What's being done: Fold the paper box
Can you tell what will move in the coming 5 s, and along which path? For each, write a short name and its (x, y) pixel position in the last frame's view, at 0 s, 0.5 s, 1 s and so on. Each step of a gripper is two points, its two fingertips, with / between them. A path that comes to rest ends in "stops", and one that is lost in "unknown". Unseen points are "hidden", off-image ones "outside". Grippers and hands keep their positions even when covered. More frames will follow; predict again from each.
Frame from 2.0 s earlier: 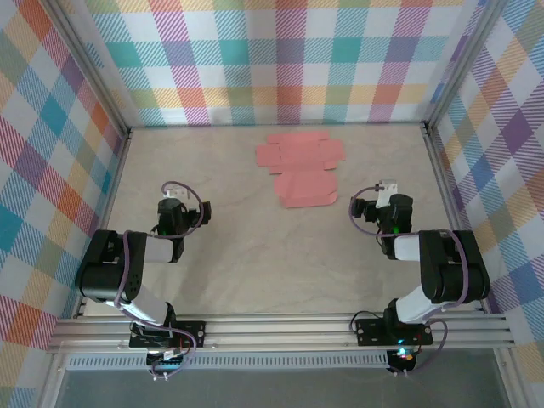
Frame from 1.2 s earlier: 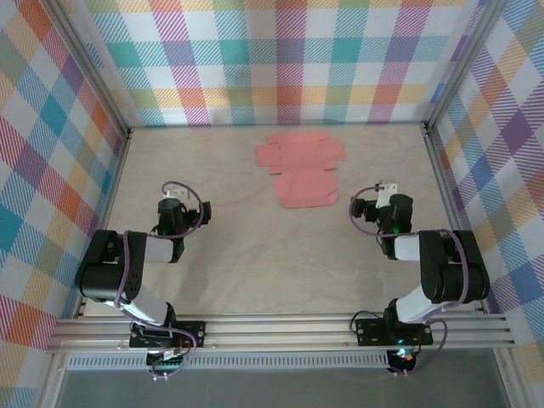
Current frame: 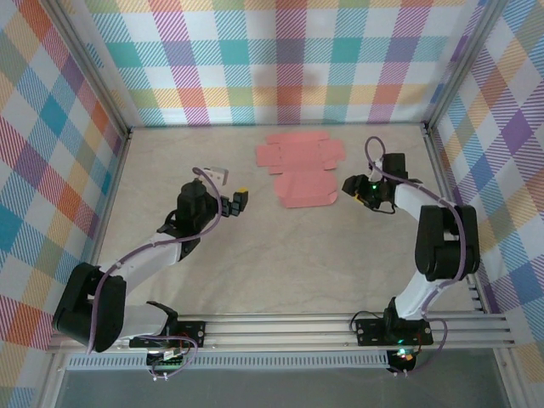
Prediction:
pink paper box: (302, 168) (302, 168) (303, 172) (301, 189) (292, 197) (288, 207) (284, 217) (281, 226) (279, 235) (275, 240) (271, 241)
robot's left gripper: (214, 180)/(242, 189) (219, 186)/(247, 195) (217, 185)/(245, 194) (217, 190)/(245, 196) (222, 197)/(247, 197) (239, 204)/(264, 204) (225, 204)/(251, 203) (232, 214)/(258, 211) (235, 222)/(259, 218) (234, 228)/(259, 223) (234, 228)/(259, 224)
robot's right gripper: (343, 189)/(353, 196) (330, 192)/(336, 196) (332, 200)/(333, 200) (327, 224)/(327, 224) (313, 211)/(332, 221) (312, 171)/(329, 179) (309, 194)/(324, 201) (298, 213)/(316, 218) (296, 184)/(307, 185) (286, 199)/(292, 199) (291, 201)/(291, 201)

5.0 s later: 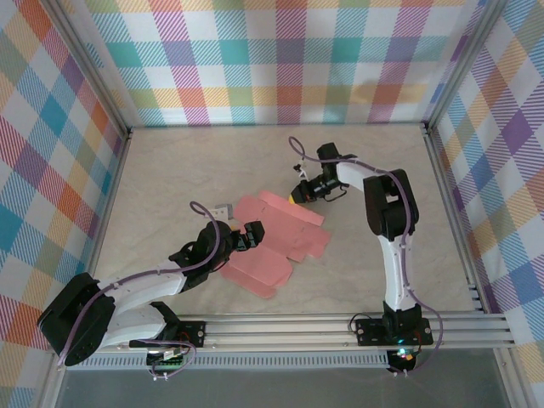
pink paper box: (271, 241) (291, 216) (289, 223) (288, 224) (288, 224) (289, 223) (290, 221) (295, 221) (300, 220) (296, 220) (287, 221)
robot's left gripper: (234, 228)/(259, 224) (243, 218)/(269, 216) (260, 212)/(284, 211) (251, 222)/(275, 218) (251, 221)/(275, 216) (251, 220)/(275, 216) (252, 218)/(275, 214) (227, 205)/(253, 201) (225, 209)/(251, 206) (225, 209)/(251, 206) (238, 197)/(263, 196)
robot's right gripper: (291, 201)/(291, 201) (321, 189)/(321, 189) (320, 200)/(332, 205) (321, 203)/(330, 207) (323, 206)/(327, 207) (326, 211)/(327, 212) (328, 210)/(328, 210) (328, 201)/(328, 201) (329, 201)/(329, 201) (328, 200)/(328, 200) (321, 196)/(322, 195)

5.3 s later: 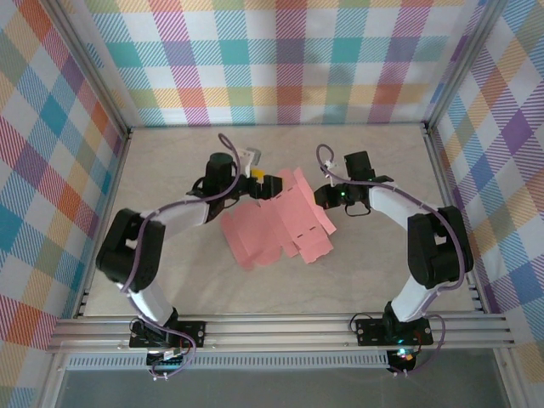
robot's left gripper: (264, 174)/(283, 180) (283, 151)/(279, 172) (287, 165)/(283, 183) (290, 164)/(287, 176) (288, 172)/(287, 176) (289, 182)/(289, 184) (292, 181)/(292, 182) (301, 182)/(303, 184) (305, 187)/(308, 190) (313, 198)/(318, 203) (282, 185)/(292, 193)

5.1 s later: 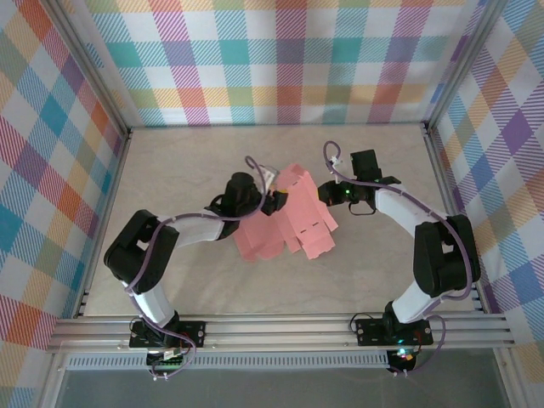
robot's left gripper: (274, 184)/(286, 192) (248, 186)/(265, 191) (254, 179)/(269, 181) (261, 192)/(271, 193) (262, 197)/(267, 200) (265, 199)/(268, 201) (267, 205)/(270, 208) (277, 210)/(279, 213) (277, 206)/(281, 214) (245, 175)/(260, 183) (244, 183)/(255, 186)

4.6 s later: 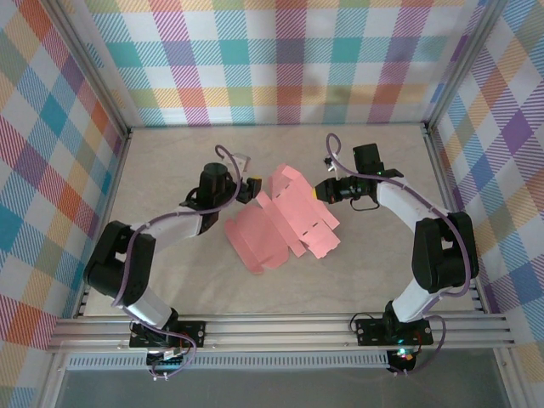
robot's left gripper: (242, 172)/(257, 178) (246, 186)/(256, 189) (259, 199)/(268, 203) (264, 209)/(270, 212) (268, 205)/(275, 208) (261, 204)/(269, 207) (254, 180)/(263, 183) (274, 166)/(282, 169) (286, 183)/(294, 188) (283, 185)/(291, 189) (277, 177)/(285, 184)

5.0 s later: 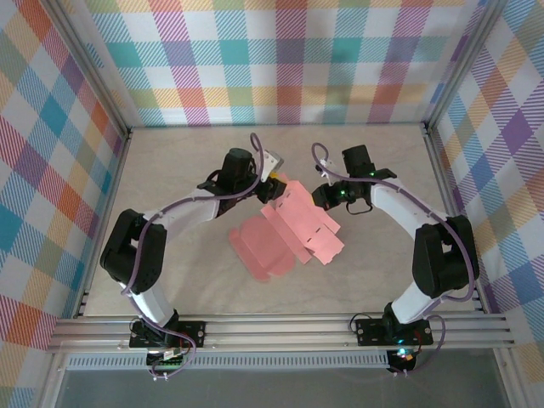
pink paper box: (287, 229) (288, 231) (288, 234) (285, 241) (284, 239) (285, 237) (285, 237) (289, 233) (294, 226) (296, 222) (290, 229)
robot's left gripper: (278, 177)/(286, 184) (289, 185)/(292, 191) (290, 191)/(290, 191) (286, 202)/(286, 202) (284, 200)/(284, 200) (283, 198)/(283, 198) (283, 198)/(283, 198) (283, 198)/(283, 198) (276, 192)/(283, 198) (242, 184)/(258, 191) (230, 184)/(246, 189)
robot's right gripper: (313, 199)/(313, 199) (313, 200)/(313, 200) (313, 202)/(313, 202) (308, 198)/(316, 195) (309, 202)/(316, 197) (310, 209)/(313, 207) (311, 208)/(314, 206) (312, 210)/(312, 210) (316, 208)/(316, 208) (324, 196)/(324, 196) (319, 198)/(319, 198)

